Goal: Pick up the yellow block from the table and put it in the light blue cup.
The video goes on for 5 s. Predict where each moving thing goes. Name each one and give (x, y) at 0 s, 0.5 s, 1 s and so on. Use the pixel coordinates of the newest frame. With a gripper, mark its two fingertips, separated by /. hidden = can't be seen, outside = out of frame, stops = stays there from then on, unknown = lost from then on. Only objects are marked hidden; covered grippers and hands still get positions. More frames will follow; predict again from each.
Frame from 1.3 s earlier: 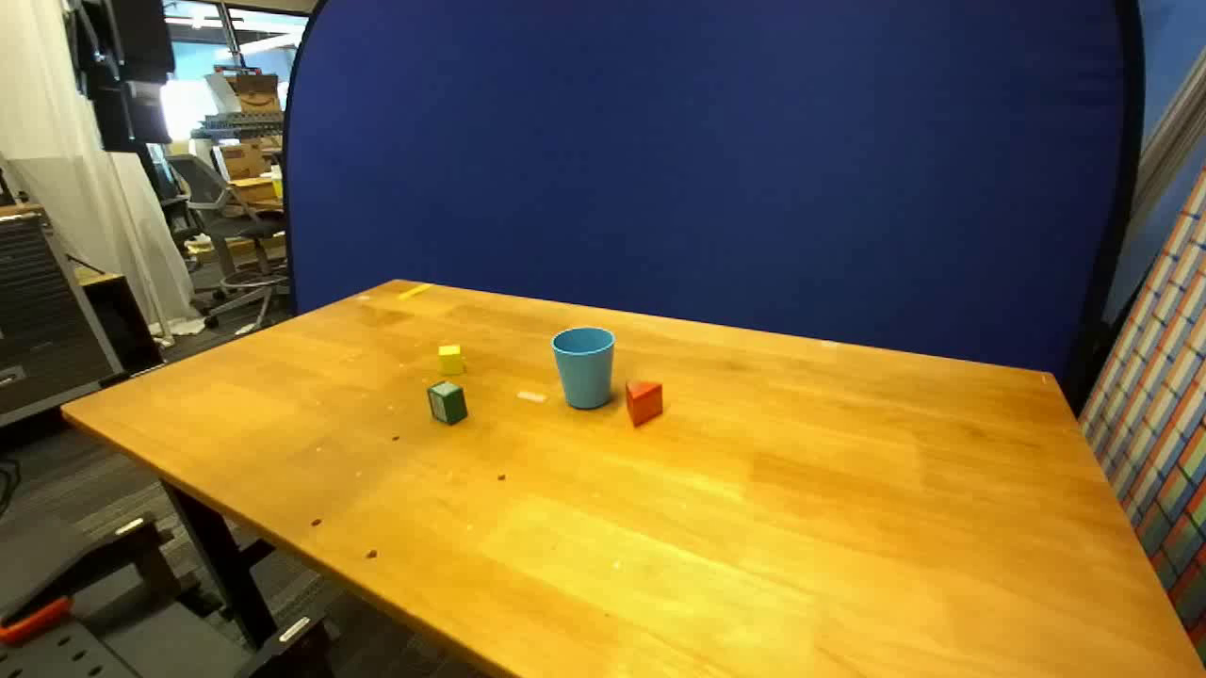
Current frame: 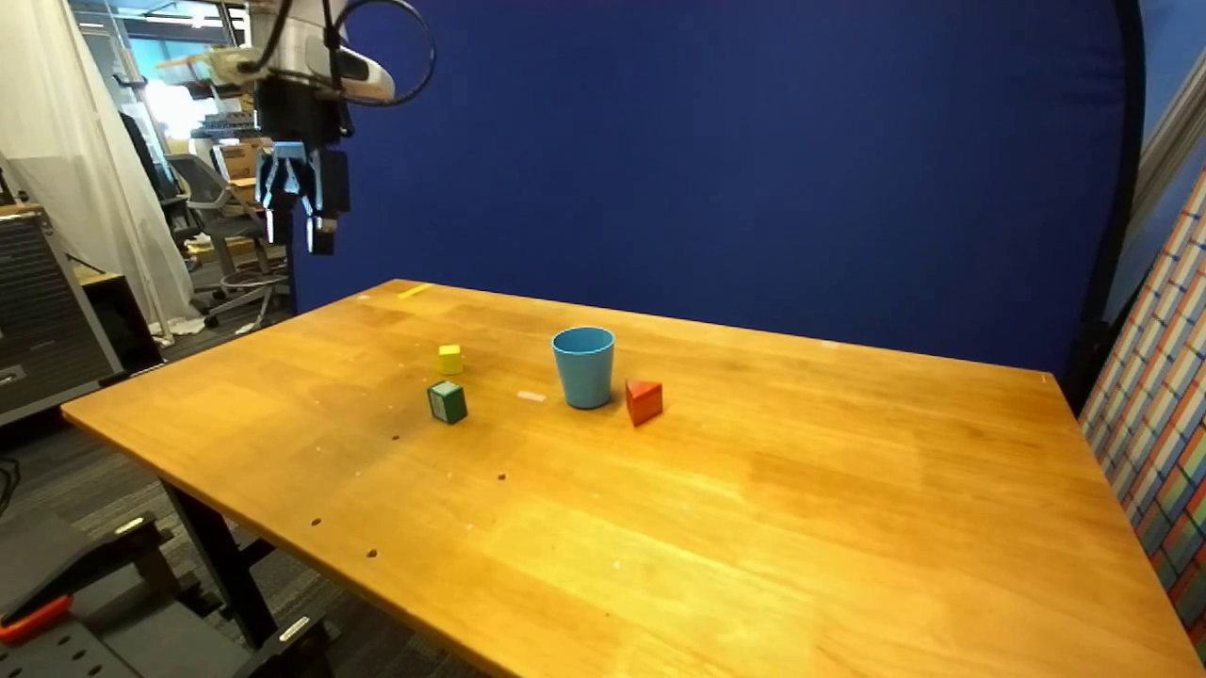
yellow block: (450, 358) (450, 359) (450, 359) (450, 355) (452, 355) (454, 359) (454, 360) (455, 361) (458, 358) (473, 332) (501, 303)
gripper: (323, 256)/(285, 247) (400, 332)/(374, 318) (449, 354)/(432, 335) (441, 353)/(437, 344) (441, 352)/(436, 341) (444, 348)/(434, 325) (447, 335)/(443, 314) (442, 361)/(450, 339) (440, 371)/(448, 359) (458, 335)/(464, 326) (485, 317)/(496, 309)

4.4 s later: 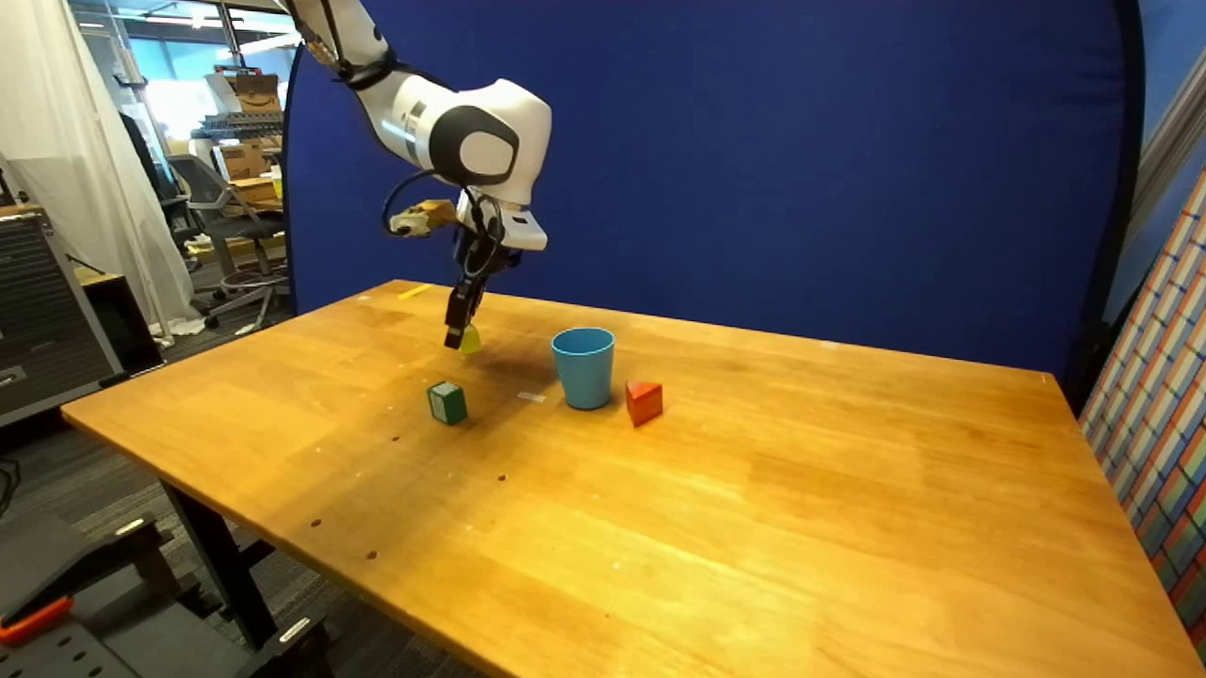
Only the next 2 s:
yellow block: (467, 339) (496, 304) (525, 315) (553, 330) (575, 341)
gripper: (453, 348)/(459, 339) (479, 312)/(489, 305) (516, 334)/(529, 326) (541, 320)/(554, 312) (555, 325)/(572, 312)

